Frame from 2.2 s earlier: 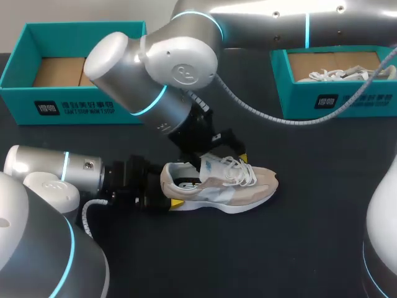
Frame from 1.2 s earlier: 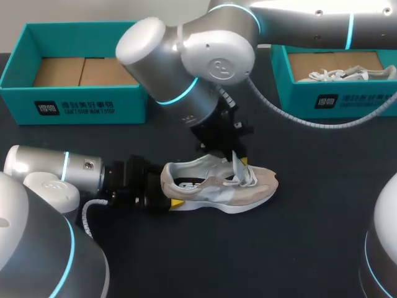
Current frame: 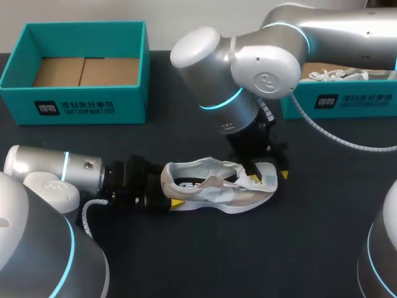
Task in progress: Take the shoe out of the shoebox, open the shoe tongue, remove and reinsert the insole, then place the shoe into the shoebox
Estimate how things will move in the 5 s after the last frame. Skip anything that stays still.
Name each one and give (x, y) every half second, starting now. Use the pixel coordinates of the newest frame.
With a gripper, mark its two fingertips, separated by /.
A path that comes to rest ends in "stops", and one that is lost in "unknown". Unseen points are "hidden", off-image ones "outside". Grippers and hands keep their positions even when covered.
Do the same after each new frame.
robot's right gripper: (262, 183)/(284, 180) (255, 158)/(281, 155) (215, 132)/(237, 125) (196, 133)/(196, 133) (201, 132)/(201, 132) (203, 164)/(203, 164) (198, 179)/(198, 179) (202, 186)/(203, 183) (202, 191)/(204, 186) (201, 189)/(201, 188) (209, 174)/(209, 174)

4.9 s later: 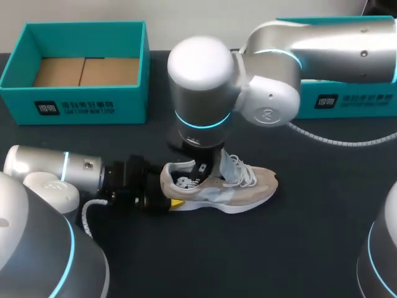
black insole with white logo: (216, 187) (216, 188) (216, 188) (216, 188) (216, 188) (216, 187) (216, 185) (216, 181) (214, 176) (204, 172) (198, 170)
robot's right gripper: (206, 177)/(206, 177) (205, 172)/(205, 172) (201, 183)/(201, 183) (202, 188)/(205, 177) (202, 194)/(205, 184) (203, 193)/(203, 192) (210, 185)/(210, 184) (215, 172)/(215, 172) (211, 166)/(212, 166) (196, 160)/(197, 160) (187, 162)/(187, 162)

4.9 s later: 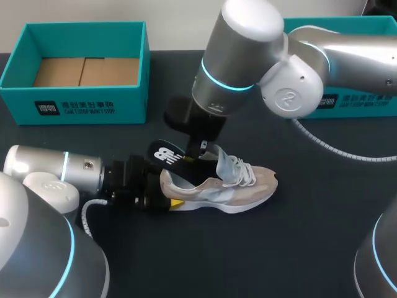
black insole with white logo: (198, 170) (198, 170) (198, 170) (198, 170) (198, 170) (197, 169) (189, 154) (182, 129) (185, 119) (189, 111) (196, 112)
robot's right gripper: (188, 162)/(188, 161) (184, 167)/(188, 154) (184, 166)/(192, 152) (180, 163)/(184, 152) (179, 172)/(179, 163) (178, 171)/(178, 169) (167, 153)/(167, 153) (157, 117)/(157, 117) (162, 104)/(162, 104) (173, 89)/(173, 89) (182, 91)/(182, 91)

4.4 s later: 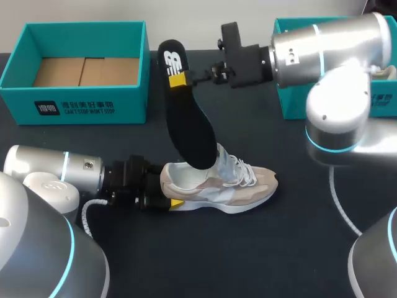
black insole with white logo: (188, 110) (195, 112) (201, 114) (209, 117) (217, 123) (225, 129) (232, 134) (235, 134) stops
robot's left gripper: (181, 180)/(182, 204) (181, 180)/(182, 204) (181, 180)/(182, 204) (181, 180)/(182, 204) (181, 180)/(182, 204) (181, 180)/(182, 204) (181, 180)/(182, 204) (181, 180)/(182, 204) (181, 180)/(182, 204) (174, 180)/(176, 206) (172, 176)/(173, 202)
robot's right gripper: (170, 86)/(171, 86) (181, 92)/(181, 92) (189, 85)/(189, 86) (200, 86)/(200, 86) (206, 92)/(206, 92) (215, 95)/(215, 95) (218, 99)/(218, 100) stops

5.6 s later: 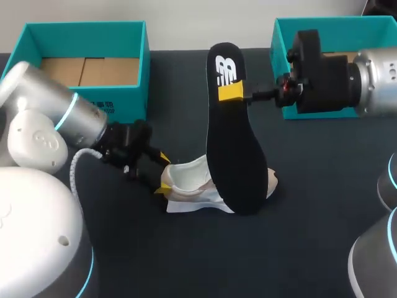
beige and white sneaker: (219, 186) (219, 186) (219, 186) (219, 186) (219, 186) (219, 186) (219, 186) (219, 186) (219, 186) (219, 186) (213, 177)
robot's left gripper: (167, 169)/(168, 191) (170, 168)/(170, 193) (170, 167)/(170, 192) (173, 171)/(178, 199) (174, 165)/(181, 192) (177, 158)/(186, 184) (193, 146)/(201, 173) (204, 154)/(213, 179) (202, 157)/(211, 180) (204, 167)/(206, 174) (205, 166)/(205, 167)

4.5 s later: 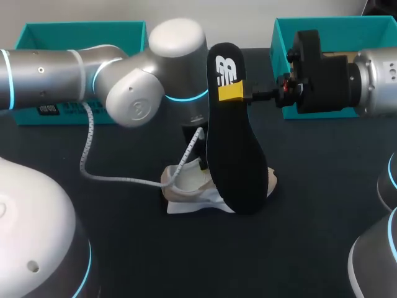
beige and white sneaker: (219, 186) (213, 177) (207, 168) (205, 163) (200, 166) (195, 165) (196, 170) (197, 178) (199, 186) (200, 189) (200, 189)
robot's left gripper: (204, 167)/(206, 174) (205, 166)/(205, 167) (203, 151)/(203, 152) (202, 150)/(201, 151) (199, 155)/(198, 155) (199, 153)/(197, 153) (202, 157)/(200, 156) (206, 169)/(204, 168) (208, 179)/(207, 178) (223, 178)/(206, 173) (231, 146)/(200, 145)

